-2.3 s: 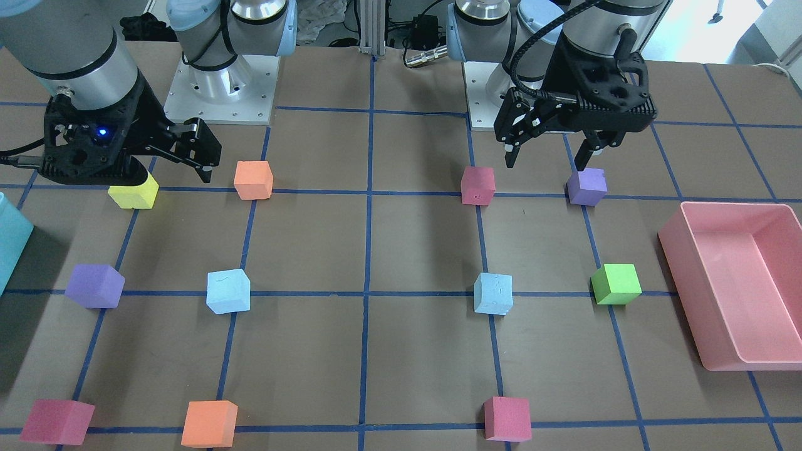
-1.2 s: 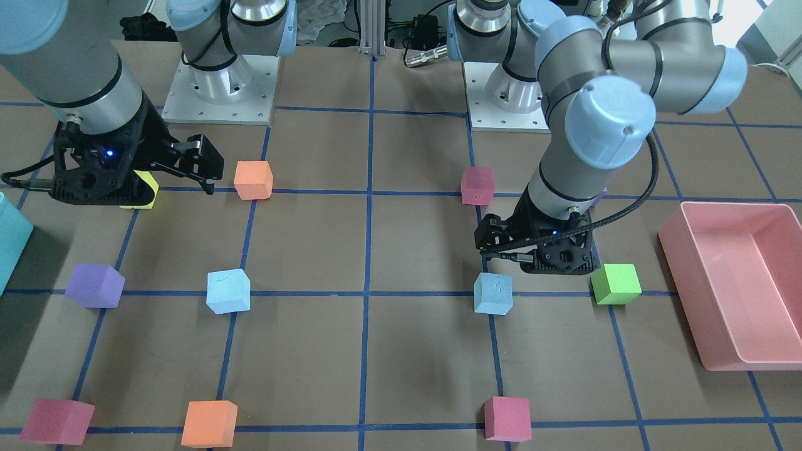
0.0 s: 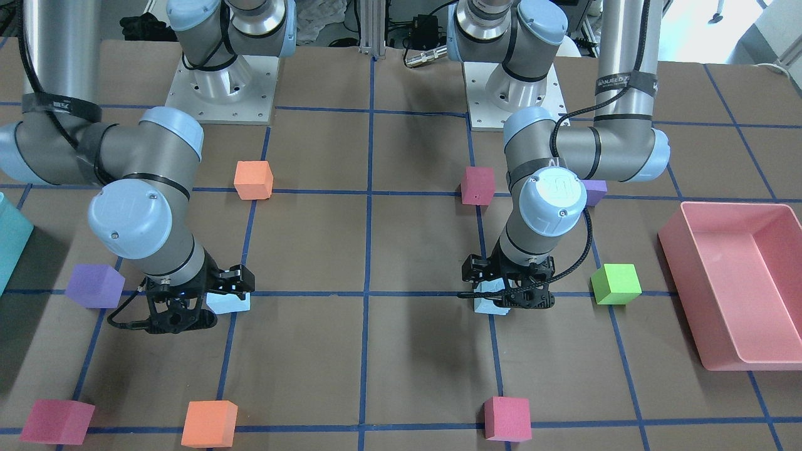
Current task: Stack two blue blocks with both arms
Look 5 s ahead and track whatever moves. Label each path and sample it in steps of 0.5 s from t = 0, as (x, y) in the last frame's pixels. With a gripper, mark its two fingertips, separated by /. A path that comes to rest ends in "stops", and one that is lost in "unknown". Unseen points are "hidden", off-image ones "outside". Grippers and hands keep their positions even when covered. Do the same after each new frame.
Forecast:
light blue block: (228, 291) (235, 291) (241, 291) (251, 288) (293, 261) (335, 235) (368, 214) stops
light blue block: (493, 293) (493, 293) (493, 293) (493, 293) (495, 293) (498, 293) (500, 290) (500, 277) (494, 264) (465, 249) (436, 234)
robot's left gripper: (520, 286)/(475, 285) (517, 292)/(474, 290) (512, 301)/(476, 300) (507, 298)/(481, 297) (513, 303)/(486, 302) (516, 302)/(489, 301) (516, 296)/(489, 295) (515, 282)/(487, 281) (514, 270)/(486, 269) (498, 254)/(470, 254) (454, 239)/(426, 239)
robot's right gripper: (242, 294)/(190, 300) (249, 289)/(201, 297) (244, 289)/(211, 295) (266, 284)/(236, 285) (354, 243)/(327, 241) (378, 217)/(352, 215) (383, 211)/(357, 211) (381, 211)/(355, 211) (387, 211)/(347, 211) (373, 219)/(329, 219) (296, 230)/(245, 227)

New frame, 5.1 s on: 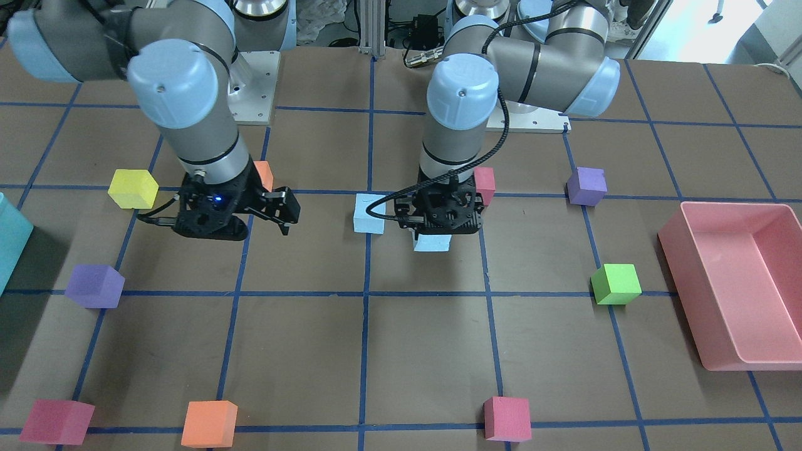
light blue block: (432, 232) (388, 210) (375, 204) (373, 202) (371, 200) stops
robot's left gripper: (446, 236)/(419, 237) (397, 213)/(370, 214) (385, 209)/(359, 210) (386, 207)/(361, 207) (383, 206)/(358, 206) (380, 204)/(356, 204) (380, 205)/(356, 205) (388, 204)/(348, 205) (399, 203)/(352, 202) (484, 195)/(431, 189) (553, 165)/(495, 160)
robot's right gripper: (287, 229)/(235, 226) (239, 215)/(179, 209) (217, 196)/(152, 193) (211, 178)/(146, 174) (203, 176)/(137, 172) (206, 171)/(140, 167) stops

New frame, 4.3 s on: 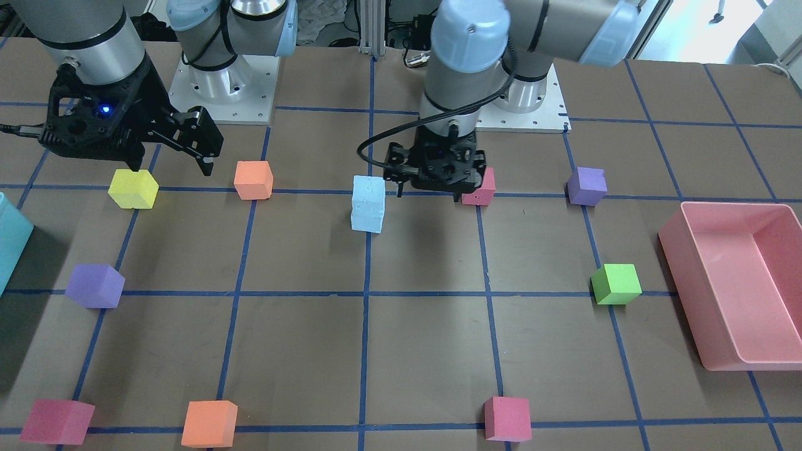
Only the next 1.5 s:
robot's left gripper: (450, 199)/(399, 195) (539, 173)/(482, 167) (579, 167)/(516, 166) (586, 183)/(521, 184)

